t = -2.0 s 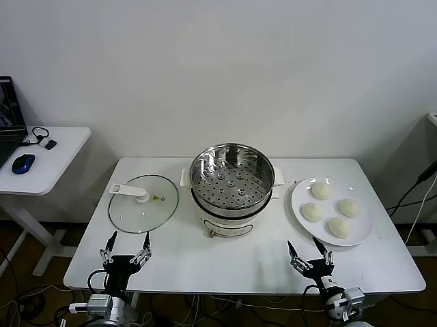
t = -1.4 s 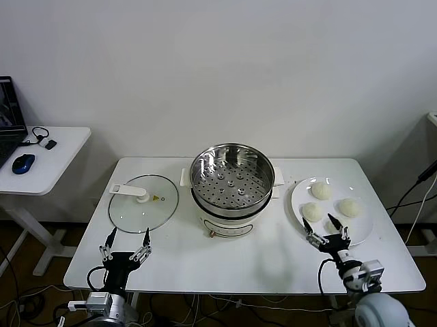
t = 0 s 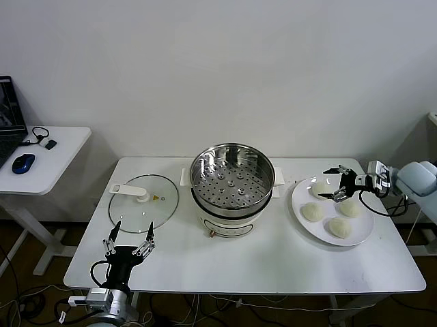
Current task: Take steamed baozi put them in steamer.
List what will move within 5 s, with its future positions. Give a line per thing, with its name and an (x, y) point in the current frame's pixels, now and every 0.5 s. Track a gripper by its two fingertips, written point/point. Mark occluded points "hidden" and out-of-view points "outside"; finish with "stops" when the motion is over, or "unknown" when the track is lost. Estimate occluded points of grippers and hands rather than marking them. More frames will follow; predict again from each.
white baozi: (322, 191) (322, 191) (322, 191) (322, 191) (322, 191) (321, 191) (320, 188) (320, 181) (305, 154) (272, 136) (241, 146)
robot's left gripper: (121, 218)/(152, 219) (121, 218)/(152, 219) (121, 217)/(153, 218) (121, 217)/(153, 218) (122, 218)/(153, 220) (122, 220)/(154, 221) (122, 220)/(153, 221) (120, 220)/(153, 221) (121, 218)/(153, 219) (123, 215)/(156, 216) (128, 210)/(161, 212)
robot's right gripper: (324, 176)/(321, 198) (332, 174)/(335, 195) (330, 174)/(335, 195) (324, 179)/(328, 199) (321, 180)/(324, 200) (322, 182)/(324, 201) (322, 183)/(324, 199) (319, 172)/(324, 188) (298, 141)/(308, 157) (259, 126)/(275, 140) (227, 144)/(246, 152)

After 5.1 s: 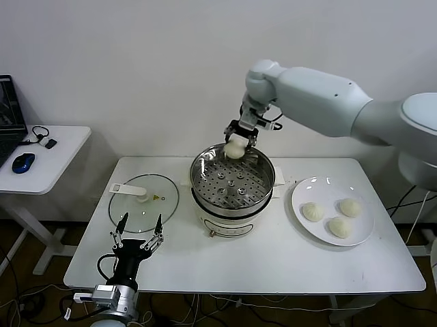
white baozi: (235, 149) (231, 160) (231, 162) (233, 163) stops
robot's right gripper: (225, 148)/(244, 156) (221, 159)/(239, 165) (225, 159)/(242, 165) (224, 159)/(245, 167) (228, 153)/(250, 163) (261, 132)/(280, 150) (308, 148)/(318, 169) (317, 178)/(326, 199) (315, 194)/(324, 215) (309, 201)/(318, 221) (308, 203)/(316, 223)

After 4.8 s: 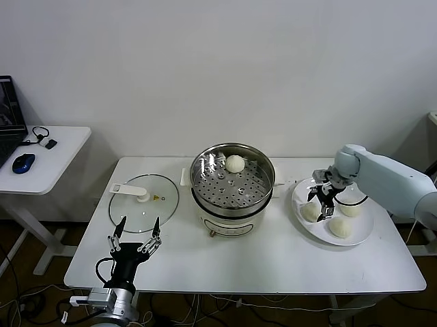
white baozi: (312, 212) (310, 211) (313, 208) (311, 178) (285, 148) (235, 149) (222, 164) (215, 175) (213, 180) stops
robot's right gripper: (308, 203)/(317, 223) (308, 205)/(314, 222) (310, 201)/(316, 216) (306, 169)/(312, 186) (276, 141)/(282, 158) (229, 146)/(235, 162) (216, 162)/(221, 178) (212, 172)/(217, 187) (209, 174)/(214, 191) (211, 169)/(218, 189) (234, 149)/(243, 170)

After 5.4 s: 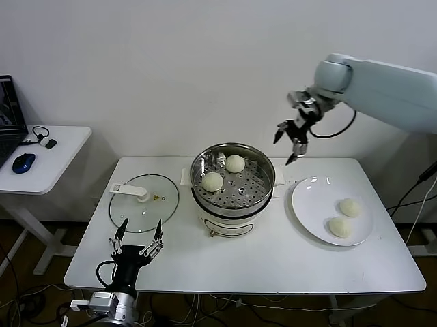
white baozi: (339, 227) (339, 227) (339, 227) (339, 227) (339, 227) (339, 227) (339, 224) (339, 221) (323, 188) (293, 165) (259, 159)
robot's right gripper: (281, 145)/(291, 167) (323, 169)/(336, 191) (337, 198)/(351, 220) (337, 213)/(350, 234) (333, 217)/(346, 239) (334, 218)/(347, 240) (333, 219)/(344, 238) (333, 215)/(345, 233) (316, 183)/(331, 200) (287, 153)/(305, 168) (244, 154)/(266, 165)

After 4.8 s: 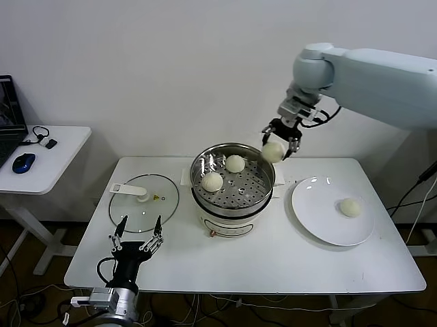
white baozi: (273, 152) (237, 170) (233, 183) (230, 197) (228, 201) stops
robot's left gripper: (127, 213)/(160, 213) (124, 211)/(157, 211) (124, 211)/(157, 211) (124, 211)/(157, 211) (126, 211)/(158, 210) (127, 211)/(159, 210) (129, 209)/(161, 209) (134, 207)/(166, 208) (134, 205)/(167, 206) (135, 206)/(167, 208) (135, 211)/(167, 212)
robot's right gripper: (262, 149)/(282, 162) (227, 169)/(249, 177) (222, 190)/(245, 195) (220, 200)/(242, 204) (217, 203)/(243, 208) (220, 191)/(247, 197) (239, 160)/(264, 172) (295, 149)/(310, 171) (332, 166)/(340, 188) (348, 185)/(354, 206) (352, 195)/(359, 216)

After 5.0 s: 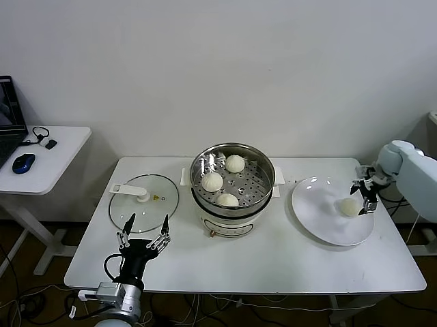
white baozi: (350, 208) (350, 208) (349, 208) (350, 206) (343, 190) (320, 169) (292, 149) (265, 157) (253, 172) (252, 181) (251, 185)
robot's right gripper: (352, 195)/(359, 216) (348, 197)/(355, 218) (346, 200)/(352, 220) (348, 201)/(353, 218) (342, 188)/(348, 205) (318, 157)/(325, 174) (290, 143)/(296, 160) (262, 150)/(267, 167) (249, 166)/(254, 183) (248, 177)/(254, 194) (247, 178)/(254, 198)

